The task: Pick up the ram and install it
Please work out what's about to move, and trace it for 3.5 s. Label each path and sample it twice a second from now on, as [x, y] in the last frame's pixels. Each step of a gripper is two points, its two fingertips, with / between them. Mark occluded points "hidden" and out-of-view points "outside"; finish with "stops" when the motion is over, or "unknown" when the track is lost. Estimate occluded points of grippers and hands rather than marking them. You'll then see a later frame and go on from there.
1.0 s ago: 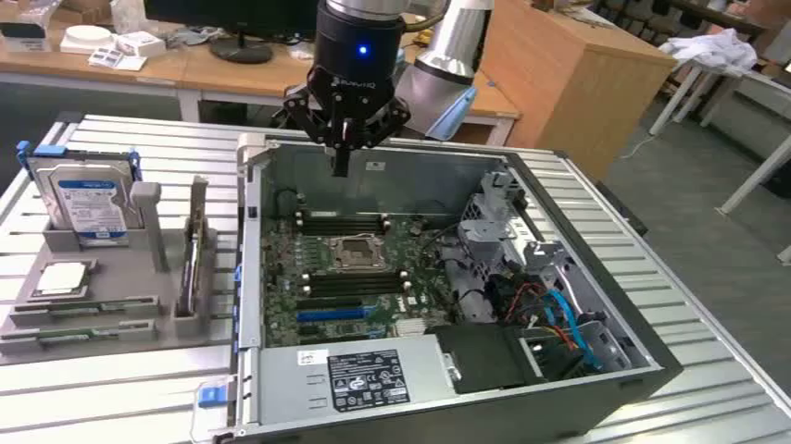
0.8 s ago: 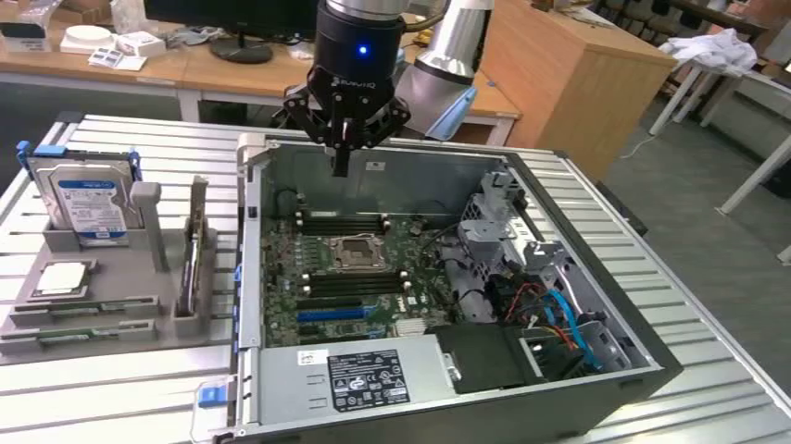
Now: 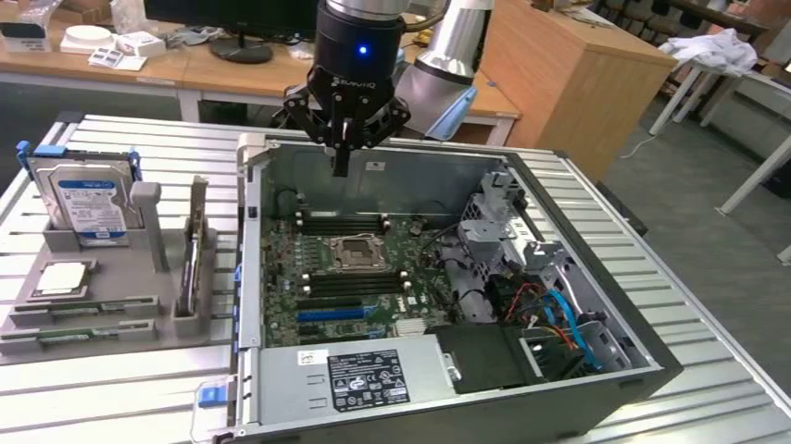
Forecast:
robot gripper: [336, 175]/[345, 175] [333, 175]/[342, 175] [327, 175]/[335, 175] [315, 174]/[324, 174] [303, 173]/[311, 173] [290, 173]/[299, 173] [278, 172]/[287, 172] [266, 172]/[274, 172]

